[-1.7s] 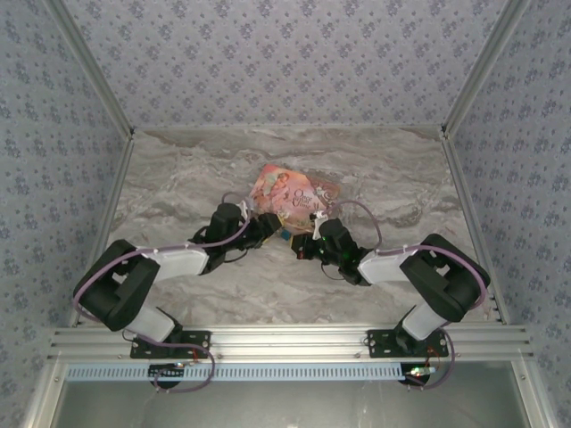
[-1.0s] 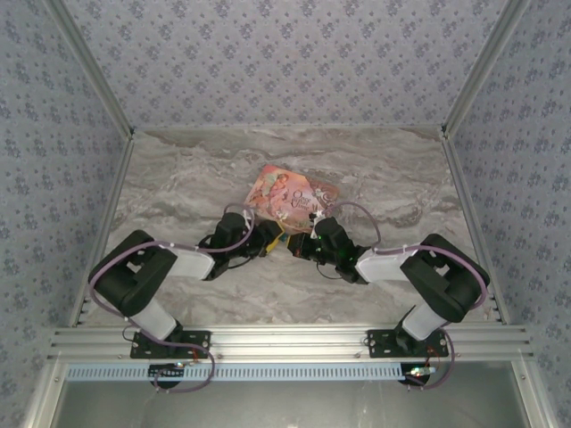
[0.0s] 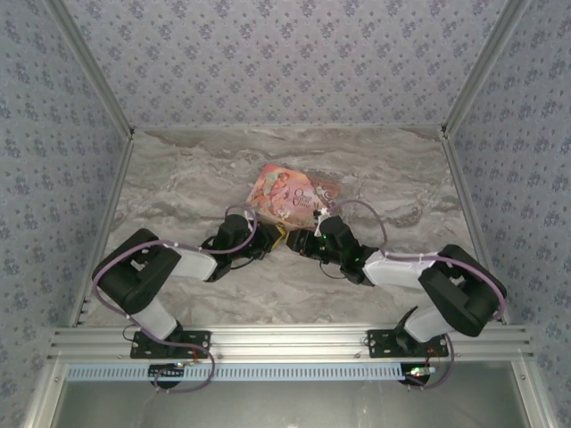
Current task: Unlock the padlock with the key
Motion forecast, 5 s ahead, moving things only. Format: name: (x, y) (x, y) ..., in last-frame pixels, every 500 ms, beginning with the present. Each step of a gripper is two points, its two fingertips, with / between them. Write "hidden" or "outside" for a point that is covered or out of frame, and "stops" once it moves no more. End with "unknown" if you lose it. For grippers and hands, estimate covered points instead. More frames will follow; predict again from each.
robot's left gripper: (282, 235)/(283, 233) (281, 231)/(282, 230) (282, 228)/(282, 227) (284, 226)/(285, 225) (285, 226)/(286, 225) (286, 227)/(287, 226) (287, 225)/(287, 224) (287, 224)/(288, 223) (289, 226)/(289, 225) (290, 235)/(295, 225) (272, 231)/(279, 218)
robot's right gripper: (287, 237)/(294, 240) (312, 230)/(327, 226) (312, 242)/(330, 220) (309, 243)/(318, 224) (297, 239)/(302, 228) (292, 234)/(295, 229) (294, 231)/(294, 230) (294, 230)/(294, 230) (295, 234)/(295, 234) (298, 242)/(298, 242) (301, 242)/(302, 242)

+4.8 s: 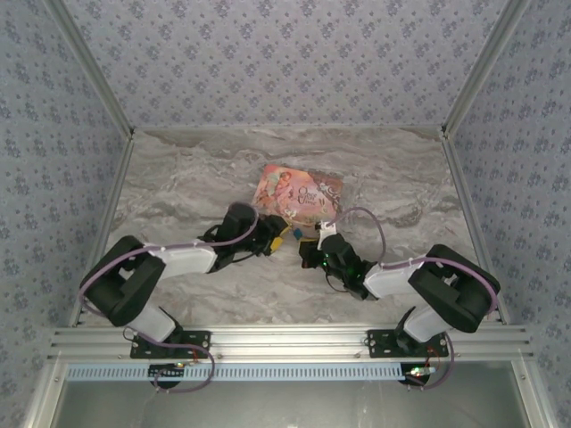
small silver key: (301, 239) (293, 240) (286, 240) (284, 238) (287, 234) (290, 229) hidden hidden hidden hidden hidden
robot's left gripper: (281, 239)/(288, 226) (256, 227)/(265, 213) (241, 223)/(250, 209) (236, 210)/(248, 196) (236, 211)/(247, 197) (240, 211)/(252, 197) (250, 205)/(262, 193) stops
robot's right gripper: (301, 242)/(301, 242) (301, 242)/(301, 242) (302, 242)/(312, 247) (306, 232)/(322, 238) (315, 209)/(331, 214) (298, 232)/(313, 230) (288, 224)/(303, 222) (287, 216)/(301, 215) (287, 215)/(298, 214) (290, 216)/(297, 216) (292, 216)/(296, 216)

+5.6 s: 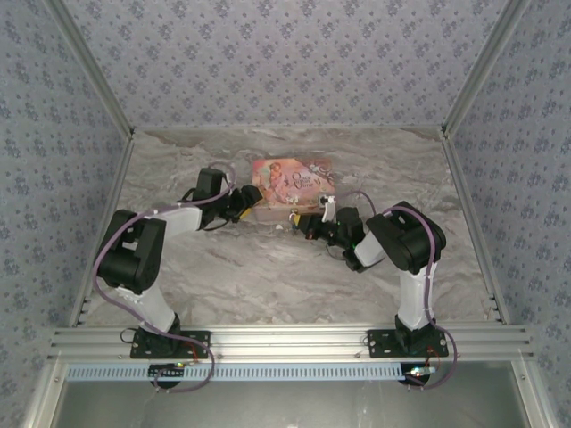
pink illustrated box: (293, 190) (286, 191) (280, 193) (275, 195) (270, 196) (264, 193) (257, 190) stops
small blue padlock: (294, 220) (299, 220) (303, 219) (303, 212) (305, 207) (311, 212) (318, 217) (322, 239) (326, 264) (328, 279) (328, 279)
small silver key: (294, 229) (298, 229) (301, 228) (301, 220) (302, 215) (310, 221) (318, 226) (322, 247) (326, 272) (328, 287) (328, 287)
robot's left gripper: (251, 210)/(262, 198) (250, 215)/(261, 204) (254, 228)/(266, 217) (255, 233)/(267, 223) (254, 235)/(266, 224) (243, 233)/(255, 221) (223, 218)/(237, 206) (191, 192)/(214, 182) (177, 194)/(204, 186) (176, 196)/(204, 189) (155, 199)/(188, 191)
robot's right gripper: (296, 217)/(297, 217) (300, 216)/(301, 216) (305, 213)/(305, 213) (304, 208)/(304, 208) (309, 195)/(309, 195) (318, 196)/(318, 197) (321, 204)/(322, 204) (319, 246)/(320, 246) (324, 267)/(324, 267) (321, 258)/(336, 257) (370, 215)/(404, 221)

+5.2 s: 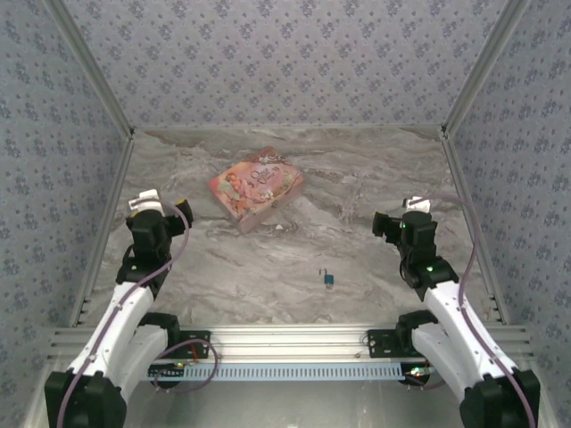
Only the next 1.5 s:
robot's left gripper: (145, 212)/(178, 202) (146, 225)/(178, 215) (151, 218)/(182, 210) (165, 212)/(195, 209)
robot's right gripper: (383, 214)/(417, 220) (379, 216)/(410, 219) (381, 209)/(411, 211) (380, 202)/(410, 203)

